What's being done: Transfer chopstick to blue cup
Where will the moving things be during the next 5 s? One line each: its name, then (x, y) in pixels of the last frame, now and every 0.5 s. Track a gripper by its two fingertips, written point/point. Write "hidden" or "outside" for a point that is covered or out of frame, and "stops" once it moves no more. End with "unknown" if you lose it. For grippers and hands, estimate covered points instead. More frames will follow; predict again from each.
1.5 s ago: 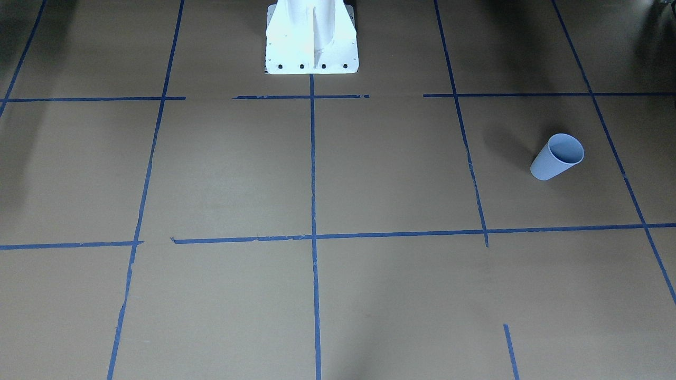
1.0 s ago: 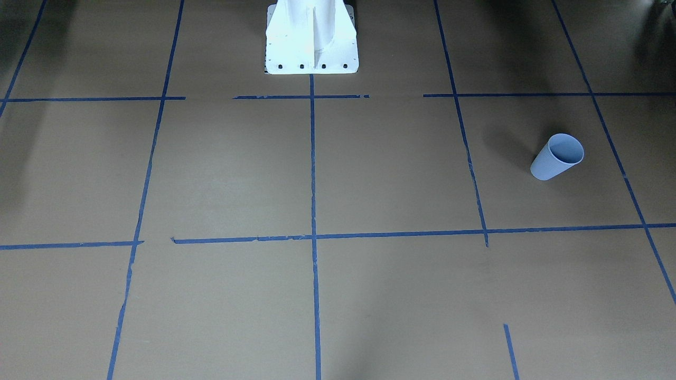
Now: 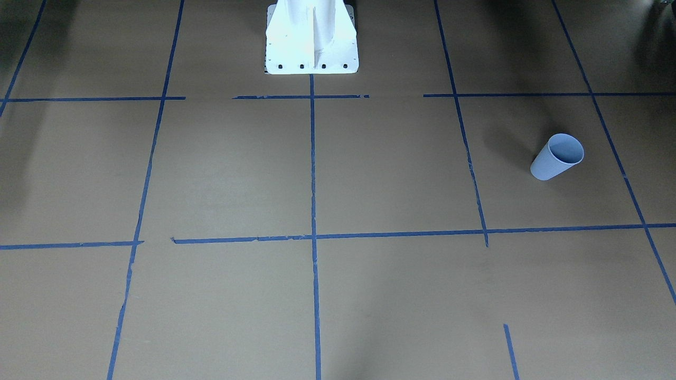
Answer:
blue cup: (557, 156) (557, 156) (557, 156) (558, 157) (559, 158) (549, 159) (475, 166) (388, 173) (345, 174) (312, 174) (317, 172)
robot's left gripper: outside outside/(637, 144) (621, 152)/(585, 151) (602, 153)/(569, 153) (590, 157)/(571, 158) (573, 158)/(571, 158) (522, 165)/(520, 165) (394, 172)/(391, 172) (335, 173)/(333, 173) (330, 170)/(328, 170) (338, 169)/(323, 169)

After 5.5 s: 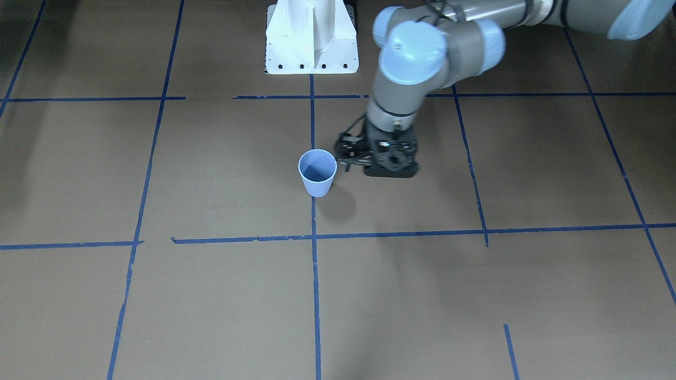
robot's left gripper: (381, 170)/(344, 168) (520, 184)/(476, 175) (659, 168)/(614, 161) outside/(649, 150) outside/(650, 148) outside/(650, 148) outside/(650, 147) outside/(650, 147) outside/(650, 148) outside/(650, 146) outside/(670, 130)

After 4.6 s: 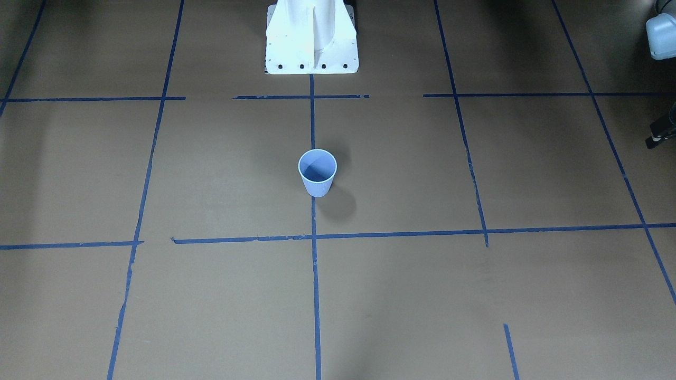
pink chopstick: hidden hidden (87, 153) (243, 162) (269, 169) (291, 176) (302, 180) stops
robot's left gripper: outside/(651, 145) outside/(673, 127) outside/(675, 111) stops
robot's right gripper: outside outside (75, 159)/(70, 159) (225, 170)/(220, 169) (272, 192)/(268, 190) (285, 188)/(282, 186) (290, 184)/(287, 182) (293, 184)/(287, 181) (301, 190)/(274, 179) (246, 211)/(200, 201) (109, 230)/(58, 234)

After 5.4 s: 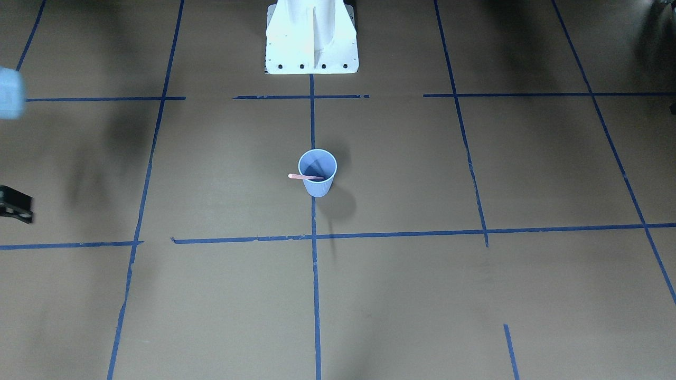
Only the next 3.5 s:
robot's right gripper: (3, 199)/outside outside outside stops

